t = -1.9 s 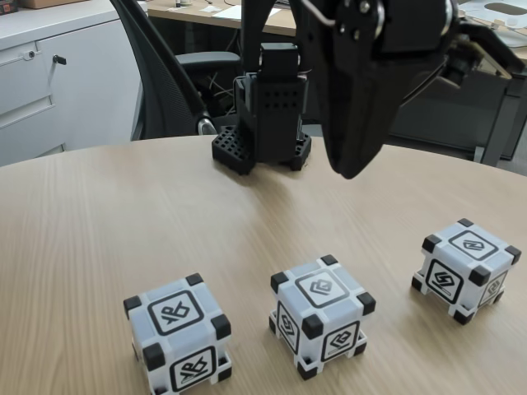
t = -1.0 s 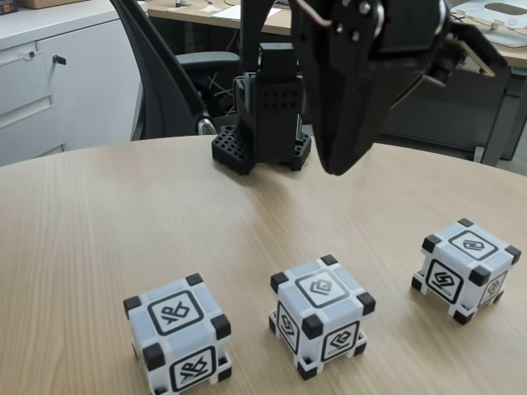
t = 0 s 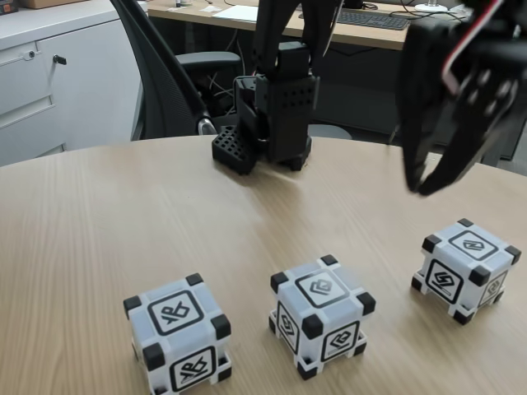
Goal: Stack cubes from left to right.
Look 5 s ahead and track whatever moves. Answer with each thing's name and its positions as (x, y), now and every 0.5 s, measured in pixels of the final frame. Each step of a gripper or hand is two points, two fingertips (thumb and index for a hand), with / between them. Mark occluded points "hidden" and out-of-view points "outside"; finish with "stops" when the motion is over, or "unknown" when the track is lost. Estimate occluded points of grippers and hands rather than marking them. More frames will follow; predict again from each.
white cube with black corners and interlocking S symbol: (466, 271) (466, 271) (466, 271) (466, 271) (466, 271) (466, 271) (466, 271) (466, 271) (466, 271) (472, 275) (479, 281)
human hand: outside outside outside outside outside outside outside (0, 317)/(5, 276) (0, 339)/(11, 295) (26, 319)/(53, 274) (33, 310)/(53, 272)
gripper: (421, 198)/(422, 198) (444, 197)/(448, 199) (452, 197)/(471, 206) (453, 197)/outside (445, 197)/outside (422, 202)/(492, 264) (422, 214)/(484, 278) (418, 220)/(476, 283) (411, 227)/(463, 291) (443, 250)/(506, 312) (453, 254)/(519, 317)

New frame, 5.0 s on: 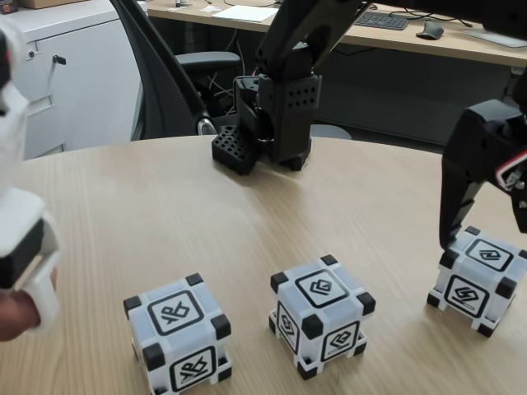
white cube with black corners and interlocking S symbol: (479, 281) (476, 281) (472, 277) (470, 234) (462, 173) (396, 160) (263, 165) (185, 156) (151, 190) (130, 205) (115, 193)
human hand: (33, 310)/(53, 272) (18, 314)/(33, 273) outside outside outside outside outside outside outside outside outside
gripper: (453, 254)/(519, 317) (445, 261)/(493, 311) (446, 261)/(480, 299) (494, 219)/outside (436, 171)/(472, 197) (382, 166)/(410, 191) (263, 167)/(270, 194) (195, 160)/(185, 186) (167, 187)/(149, 214) (170, 218)/(153, 254) (146, 199)/(124, 227)

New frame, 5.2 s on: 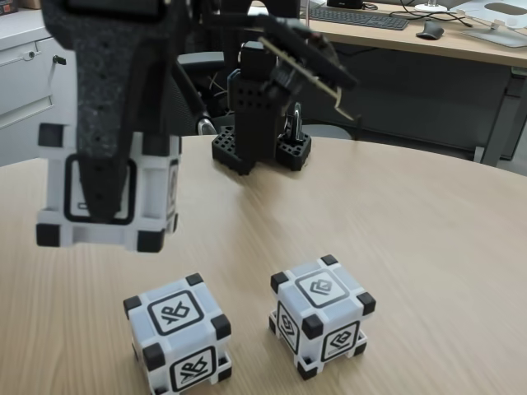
white cube with black corners and interlocking S symbol: (110, 187) (128, 200) (172, 233) (189, 250) (195, 252) (185, 251) (172, 249) (167, 248) (162, 250) (165, 268) (165, 281)
gripper: (147, 199)/(120, 226) (158, 218)/(116, 249) (210, 226)/(188, 263) (221, 242)/(202, 284) (221, 242)/(205, 285) (218, 242)/(205, 285) (197, 239)/(181, 282) (197, 239)/(182, 282) (189, 238)/(171, 280) (193, 256)/(176, 301) (191, 254)/(169, 333)

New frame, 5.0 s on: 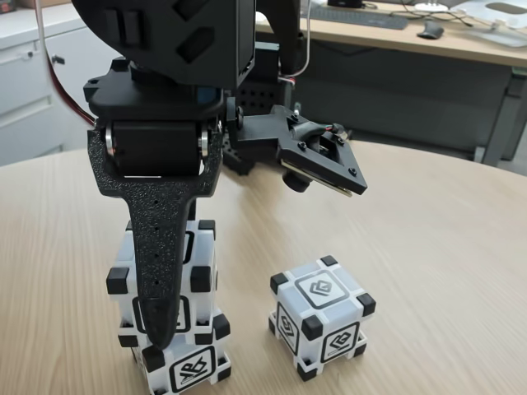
white cube with black corners and angular G symbol: (321, 316) (321, 316) (321, 316) (321, 316) (321, 316) (321, 316) (319, 314) (311, 304) (308, 294) (313, 265) (307, 210)
gripper: (191, 254)/(169, 333) (204, 253)/(190, 341) (272, 258)/(293, 345) (284, 252)/(304, 334) (285, 252)/(312, 333) (306, 252)/(345, 331) (300, 262)/(334, 341) (296, 269)/(321, 330) (299, 278)/(318, 322) (311, 256)/(327, 299) (359, 199)/(386, 228)

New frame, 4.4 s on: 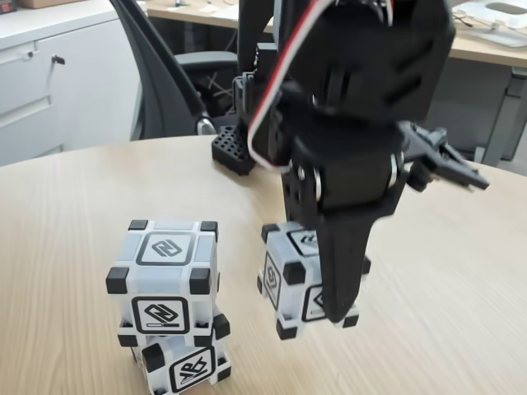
white cube with black corners and angular G symbol: (314, 276) (308, 221) (303, 166) (251, 131) (152, 133) (144, 171) (146, 179) (150, 206) stops
gripper: (307, 262)/(323, 306) (351, 214)/(376, 248) (363, 170)/(392, 191) (246, 156)/(246, 174) (179, 149)/(160, 165) (175, 179)/(159, 205) (175, 179)/(160, 208) (176, 176)/(155, 223) (288, 186)/(314, 235) (362, 182)/(363, 183) (360, 183)/(361, 184)

